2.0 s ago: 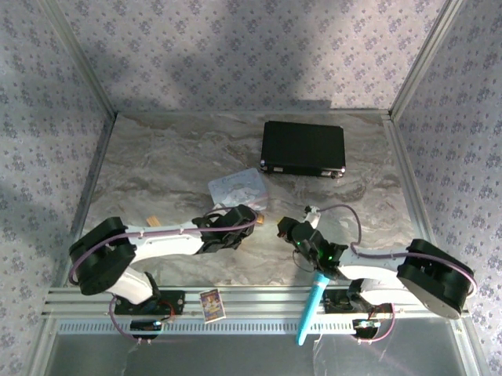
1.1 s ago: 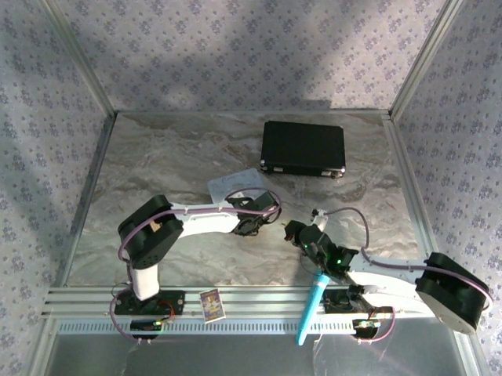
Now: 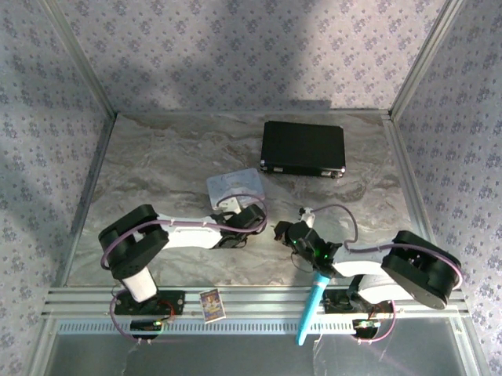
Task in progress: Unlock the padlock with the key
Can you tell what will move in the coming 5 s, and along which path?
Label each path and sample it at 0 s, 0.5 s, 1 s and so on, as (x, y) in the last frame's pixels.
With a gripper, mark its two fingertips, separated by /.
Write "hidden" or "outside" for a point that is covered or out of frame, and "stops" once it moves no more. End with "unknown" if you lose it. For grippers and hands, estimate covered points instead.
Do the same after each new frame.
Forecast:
brass padlock: hidden hidden hidden (238, 222) (239, 222) (240, 222) (241, 222) (243, 221) (244, 220) (247, 217) (250, 215)
small silver key: hidden hidden hidden (252, 230) (252, 229) (253, 228) (253, 227) (255, 227) (256, 224) (258, 220) (260, 216)
robot's left gripper: (247, 222)/(247, 222) (241, 227)/(242, 226) (242, 226)/(242, 225) (242, 225)/(242, 224) (244, 224)/(244, 223) (245, 223)/(246, 222) (246, 223)/(246, 222) (247, 222)/(247, 221) (249, 222)/(249, 221) (252, 219)/(253, 218) (256, 217)/(257, 215)
robot's right gripper: (278, 224)/(278, 224) (269, 223)/(269, 223) (255, 225)/(255, 225) (257, 229)/(257, 229) (257, 227)/(257, 227) (256, 226)/(256, 226) (256, 224)/(256, 224) (258, 224)/(258, 224) (259, 222)/(259, 222) (262, 219)/(262, 219) (261, 215)/(261, 215)

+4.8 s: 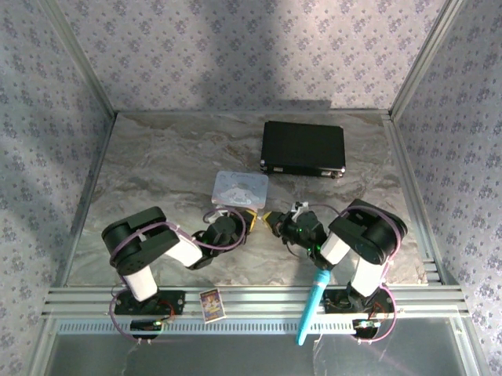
light blue tin box: (240, 192) (242, 192) (243, 194) (244, 197) (245, 198) (246, 201) stops
brass padlock: (249, 215) (250, 215) (250, 218) (251, 222) (251, 223) (249, 226) (247, 228) stops
small silver key: (260, 218) (260, 217) (261, 220) (262, 225) (262, 227) (260, 229) (258, 231) (257, 232) (257, 231) (258, 232) (256, 236)
robot's left gripper: (254, 217)/(255, 216) (256, 216)/(256, 215) (255, 220)/(256, 219) (254, 224)/(254, 223) (255, 226)/(256, 225) (255, 228)/(255, 227) (250, 233)/(251, 232) (251, 233)/(251, 232) (251, 232)/(252, 231) (252, 232)/(253, 231) (251, 236)/(252, 235)
robot's right gripper: (264, 216)/(264, 216) (260, 215)/(260, 215) (261, 219)/(263, 223) (270, 229)/(270, 229) (264, 226)/(264, 226) (261, 224)/(270, 223) (262, 244)/(269, 237) (255, 240)/(261, 233) (256, 235)/(257, 234) (257, 235)/(260, 233) (263, 224)/(277, 219)

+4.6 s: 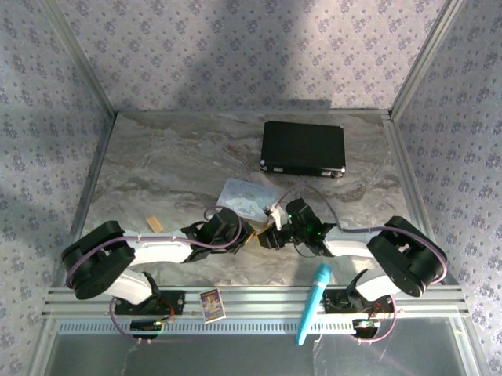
light blue tin box: (246, 203) (246, 205) (240, 206) (237, 205) (236, 202) stops
brass padlock: (247, 229) (246, 231) hidden hidden hidden hidden hidden (229, 238) (229, 238) hidden hidden
small silver key: (258, 233) (256, 237) hidden hidden hidden hidden hidden (228, 249) (228, 249) hidden hidden
robot's left gripper: (252, 233)/(253, 232) (251, 237)/(251, 236) (246, 239)/(247, 238) (230, 239)/(231, 239) (226, 240)/(232, 240) (225, 242)/(232, 244) (225, 242)/(242, 245) (204, 221)/(233, 217) (193, 221)/(216, 210) (193, 228)/(215, 216) (193, 227)/(215, 215)
robot's right gripper: (257, 236)/(261, 233) (265, 217)/(281, 214) (259, 201)/(274, 202) (251, 197)/(266, 198) (252, 195)/(267, 196) (251, 195)/(266, 196) (252, 194)/(267, 196) (252, 191)/(277, 189) (229, 238)/(247, 230) (222, 238)/(237, 233) (228, 241)/(237, 238)

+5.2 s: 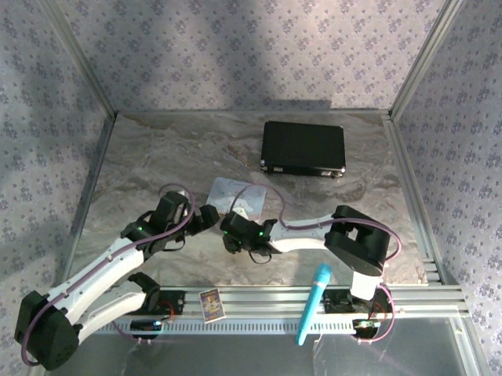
light blue tin box: (236, 201) (242, 204) (248, 202) (251, 199) (249, 194) (249, 193) (247, 192) (240, 190) stops
brass padlock: hidden (246, 240) (257, 237) (259, 232) (262, 224) (267, 219) (268, 220) (271, 225) (281, 230) stops
small silver key: hidden (245, 253) (256, 250) (257, 245) (257, 234) (264, 228) (264, 230) (267, 235) (279, 241) stops
robot's left gripper: (193, 227)/(215, 215) (193, 216)/(219, 213) (226, 205)/(242, 222) (231, 209)/(240, 225) (233, 208)/(241, 223) (233, 208)/(241, 223) (227, 205)/(238, 223) (200, 193)/(222, 208) (196, 194)/(222, 206) (165, 182)/(195, 181) (126, 192)/(155, 185)
robot's right gripper: (229, 240)/(236, 238) (247, 240)/(249, 240) (260, 240)/(261, 240) (261, 235)/(262, 235) (262, 223)/(263, 224) (270, 218)/(271, 219) (267, 222)/(268, 222) (272, 227)/(273, 228) (282, 233)/(291, 235) (295, 206)/(318, 203) (347, 188)/(374, 194)

